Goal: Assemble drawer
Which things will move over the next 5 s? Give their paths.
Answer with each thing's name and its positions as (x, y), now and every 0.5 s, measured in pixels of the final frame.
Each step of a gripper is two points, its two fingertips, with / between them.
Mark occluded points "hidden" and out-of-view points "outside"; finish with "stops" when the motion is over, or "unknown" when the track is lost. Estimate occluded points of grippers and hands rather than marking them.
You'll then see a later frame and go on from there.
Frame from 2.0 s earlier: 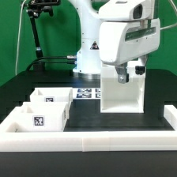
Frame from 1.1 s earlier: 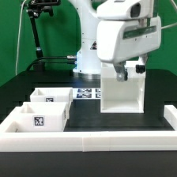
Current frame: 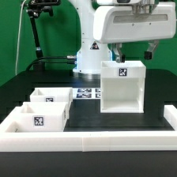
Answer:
white drawer housing: (123, 87) (123, 87) (123, 87) (123, 87) (123, 87) (121, 88) (121, 88) (122, 90) (123, 94) (125, 97) (131, 102)
gripper: (123, 62)/(146, 59) (124, 60)/(150, 60) (124, 61)/(150, 60) (128, 67)/(153, 66) (130, 71)/(151, 69) (140, 70)/(142, 70) (140, 70)/(141, 70) (138, 71)/(140, 71) (145, 77)/(146, 77) (144, 77)/(146, 76) (155, 83)/(157, 82)

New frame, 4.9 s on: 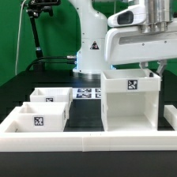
white drawer housing: (131, 101) (133, 105) (132, 103) (134, 102) (142, 101) (147, 101) (152, 101) (156, 103) (157, 104) (157, 106) (157, 107)
gripper: (152, 81)/(154, 80) (156, 84)/(158, 83) (158, 83)/(160, 82) (156, 82)/(158, 82) (154, 81)/(156, 81) (154, 85)/(154, 85) (155, 85)/(156, 86) (161, 89)/(161, 89) (161, 89)/(162, 89) (163, 91)/(163, 91) (162, 90)/(166, 93)

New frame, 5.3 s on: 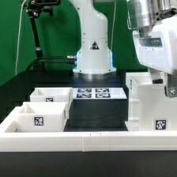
gripper: (159, 89)/(171, 95) (155, 81)/(171, 85) (120, 64)/(145, 60) (105, 66)/(130, 63) (89, 71)/(119, 69) (80, 74)/(112, 70) (66, 83)/(98, 81) (57, 89)/(88, 89) (50, 92)/(80, 92) (50, 99)/(78, 99) (52, 104)/(80, 103)

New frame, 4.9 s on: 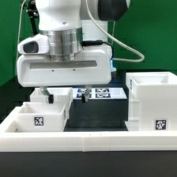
white drawer tray with knob: (42, 118) (42, 118) (42, 118) (42, 118) (42, 117) (43, 116) (46, 114) (53, 108) (62, 111) (66, 112) (74, 114)
gripper: (53, 103)/(81, 102) (50, 109)/(78, 109) (48, 117)/(76, 116) (48, 118)/(76, 118) (63, 118)/(66, 118) (64, 118)/(66, 118) (69, 111)/(71, 111) (73, 105)/(75, 105) (74, 107)/(76, 107) (74, 108)/(75, 107) (73, 109)/(73, 108)

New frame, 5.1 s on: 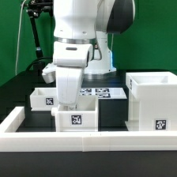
white drawer tray with knob: (76, 114) (84, 115) (92, 116) (98, 117) (104, 118) (110, 119) (115, 122) (116, 124) (116, 123) (119, 124) (121, 123)
gripper: (72, 109)/(72, 108) (75, 110)/(75, 109) (84, 113)/(84, 112) (87, 116)/(87, 115) (95, 117)/(94, 116) (97, 117)/(97, 116) (105, 120)/(104, 119) (104, 121)/(104, 120) (102, 121)/(102, 120) (104, 121)/(104, 120) (110, 121)/(109, 120)

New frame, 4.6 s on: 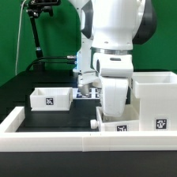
white drawer tray with knob: (120, 124) (121, 123) (122, 124) (122, 124) (122, 124) (122, 124) (122, 124) (127, 123) (132, 123) (135, 123) (142, 123)
gripper: (106, 121)/(106, 120) (110, 120)/(109, 120) (109, 120)/(109, 120) (109, 113)/(108, 107) (90, 108)/(89, 98) (76, 116)/(77, 104) (67, 118)/(67, 106) (81, 124)/(81, 111) (96, 125)/(93, 112) (103, 126)/(100, 112) (117, 124)/(114, 110)

